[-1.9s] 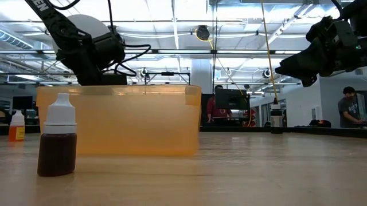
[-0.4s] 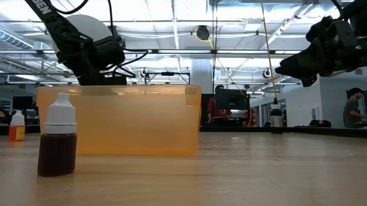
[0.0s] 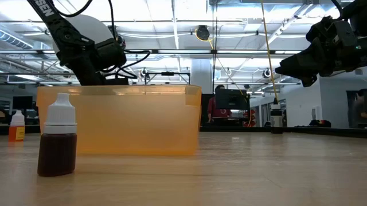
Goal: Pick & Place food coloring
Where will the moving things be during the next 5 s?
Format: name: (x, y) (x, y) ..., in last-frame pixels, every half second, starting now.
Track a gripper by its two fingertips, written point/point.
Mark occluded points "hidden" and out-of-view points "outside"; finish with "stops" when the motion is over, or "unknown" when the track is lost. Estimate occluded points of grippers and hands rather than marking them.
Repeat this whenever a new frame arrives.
robot's left gripper: (118, 123)/(121, 126) (117, 123)/(120, 126) (118, 123)/(120, 125) (119, 123)/(120, 124) (121, 112)/(122, 113) (127, 83)/(127, 82) (137, 91)/(136, 90) (139, 116)/(139, 116) (138, 126)/(137, 125) (147, 105)/(146, 101) (123, 93)/(128, 91)

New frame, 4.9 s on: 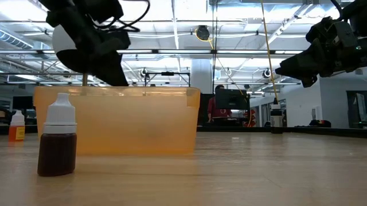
robot's left gripper: (125, 90)/(129, 88) (123, 108)/(128, 109) (125, 119)/(128, 122) (125, 119)/(127, 123) (126, 119)/(128, 122) (128, 125)/(129, 127) (128, 124)/(130, 127) (128, 125)/(129, 126) (127, 99)/(128, 99) (130, 70)/(129, 69) (126, 101)/(124, 100)

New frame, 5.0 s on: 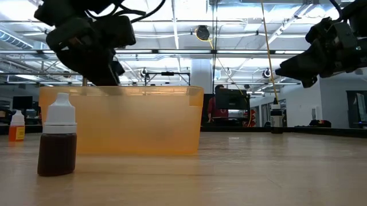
translucent orange plastic bin: (121, 120) (119, 120) (118, 120) (118, 120) (118, 120) (118, 120) (123, 120) (133, 120) (144, 120) stops
robot's left gripper: (126, 100)/(124, 99) (125, 126)/(123, 126) (132, 110)/(126, 104) (143, 83)/(144, 82) (147, 98)/(151, 98) (151, 116)/(155, 118) (148, 118)/(152, 121) (147, 120)/(151, 122) (148, 122)/(151, 122) (149, 122)/(150, 122) (146, 123)/(147, 123)

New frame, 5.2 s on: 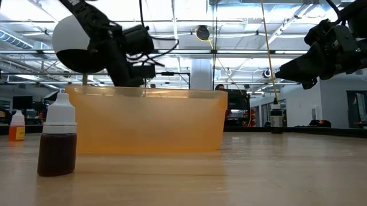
translucent orange plastic bin: (146, 120) (146, 120) (146, 120) (146, 120) (146, 120) (146, 120) (146, 120) (139, 119) (134, 119) stops
dark food coloring bottle with white cap: hidden hidden hidden hidden hidden hidden (244, 133) (281, 134) (336, 136) hidden hidden
robot's left gripper: (144, 114)/(145, 114) (152, 100)/(153, 100) (152, 119)/(151, 121) (152, 122)/(151, 124) (150, 123)/(150, 124) (150, 123)/(150, 124) (163, 117)/(162, 119) (168, 114)/(166, 115) (173, 111)/(172, 113) (177, 111)/(177, 111) (176, 125)/(176, 127)

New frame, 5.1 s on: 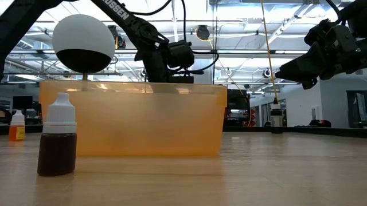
robot's left gripper: (176, 125)/(176, 127) (178, 123)/(177, 125) (175, 124)/(174, 126) (176, 123)/(175, 126) (176, 123)/(175, 125) (176, 124)/(175, 124) (176, 124)/(176, 124) (183, 118)/(182, 121) (162, 86)/(161, 82) (135, 48)/(133, 43) (115, 55)/(113, 50)
robot's right gripper: (279, 74)/(277, 79) (279, 74)/(277, 78) (279, 74)/(277, 78) (279, 74)/(277, 78) (279, 74)/(277, 78) (279, 74)/(277, 78) (279, 74)/(277, 78) (279, 74)/(277, 78) (280, 75)/(277, 79) (279, 74)/(277, 78) (275, 58)/(273, 64)

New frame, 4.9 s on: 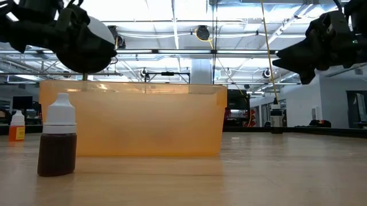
dark food coloring bottle with white cap: hidden hidden hidden hidden hidden hidden (198, 78) (195, 74) (192, 70) stops
robot's left gripper: (118, 52)/(116, 47) (111, 53)/(110, 48) (111, 53)/(110, 48) (111, 53)/(110, 48) (111, 53)/(110, 48) (112, 50)/(110, 45) (113, 49)/(112, 42) (137, 62)/(137, 58) (176, 62)/(178, 59) (192, 66)/(194, 65) (192, 67)/(194, 66)
robot's right gripper: (276, 60)/(274, 66) (251, 55)/(251, 56) (223, 114)/(219, 108) (211, 138)/(205, 131) (214, 140)/(209, 135) (214, 138)/(213, 137) (207, 92)/(207, 91) (196, 76)/(196, 75) stops

